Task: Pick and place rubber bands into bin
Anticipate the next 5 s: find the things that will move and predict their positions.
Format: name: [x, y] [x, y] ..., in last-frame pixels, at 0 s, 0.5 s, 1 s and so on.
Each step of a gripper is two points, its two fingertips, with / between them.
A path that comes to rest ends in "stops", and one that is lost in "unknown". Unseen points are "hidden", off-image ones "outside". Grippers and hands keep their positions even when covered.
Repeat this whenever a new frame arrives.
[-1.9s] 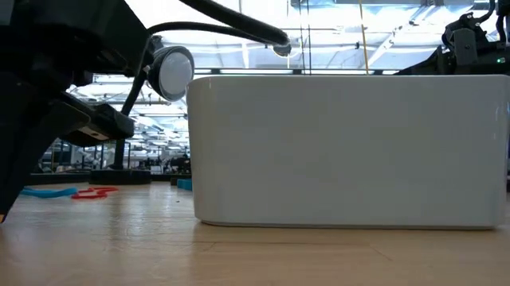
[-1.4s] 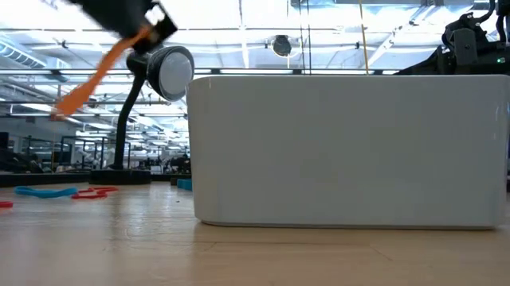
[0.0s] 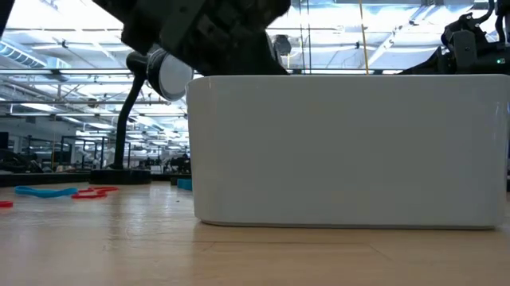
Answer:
robot's left gripper: [319, 108]/[319, 107] [321, 115]/[320, 113] [325, 108]/[325, 105] [321, 113]/[320, 105] [254, 49]/[246, 28] [128, 76]/[98, 61] [16, 101]/outside outside outside outside outside

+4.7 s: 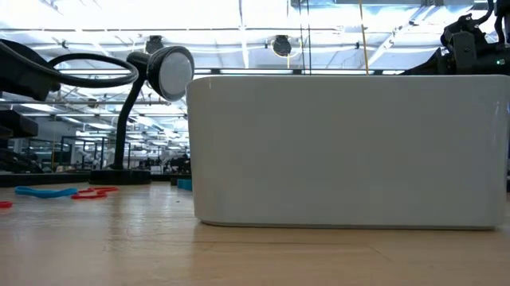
robot's left gripper: outside outside outside outside outside outside outside outside [1, 132]/outside outside outside

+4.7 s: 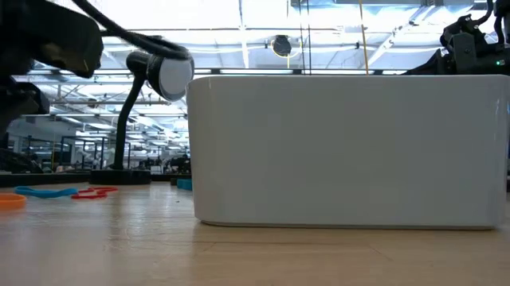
orange rubber band: [12, 201] [12, 201] [12, 201] [12, 201] [12, 201] [99, 52] [218, 15] hidden hidden hidden hidden
white bin: [348, 152] [348, 152] [348, 152] [348, 152] [348, 152] [348, 152] [348, 152] [344, 147] [338, 147] [333, 151] [333, 151]
robot's left gripper: outside outside outside outside outside [106, 44]/[106, 43] outside [274, 88]/[274, 88] [274, 122]/[274, 121] [277, 102]/[275, 94] [236, 92]/[226, 73]

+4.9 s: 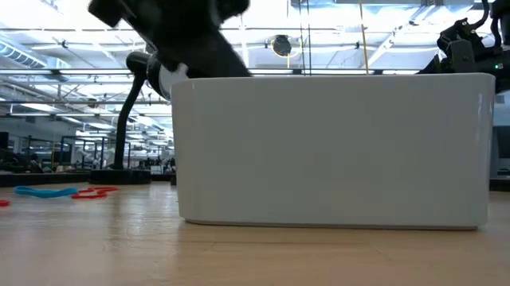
robot's left gripper: [256, 99]/[248, 80] [134, 106]/[115, 97] outside outside outside outside outside outside outside outside outside

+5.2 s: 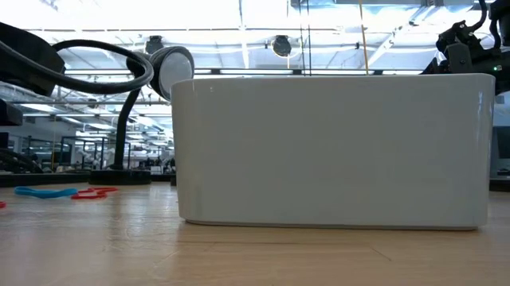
red rubber band: [2, 204] [11, 188] [113, 72] [214, 33] [254, 46] [282, 65] hidden hidden hidden hidden hidden
robot's left gripper: outside outside [110, 32]/[110, 32] outside [258, 72]/[258, 72] [259, 112]/[259, 110] [263, 60]/[259, 45] [208, 62]/[194, 37] [172, 86]/[157, 73] [159, 83]/[149, 70] [170, 60]/[162, 43]
robot's right gripper: [390, 93]/[391, 95] [390, 93]/[391, 95] [390, 93]/[391, 96] [390, 94]/[391, 96] [390, 94]/[391, 96] [390, 94]/[391, 96] [390, 94]/[391, 96] [388, 77]/[390, 82] [385, 40]/[387, 45] [334, 36]/[342, 39] [299, 79]/[307, 82]

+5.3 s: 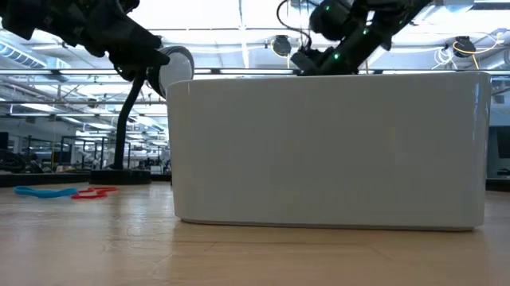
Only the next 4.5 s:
tan rubber band: hidden hidden hidden hidden hidden hidden [296, 58] [306, 16] hidden hidden
robot's right gripper: [294, 99]/[302, 103] [291, 115]/[302, 119] [294, 140]/[305, 140] [298, 162]/[310, 162] [306, 168]/[311, 168] [310, 163]/[310, 163] [304, 65]/[304, 65] outside outside [323, 54]/[323, 54]

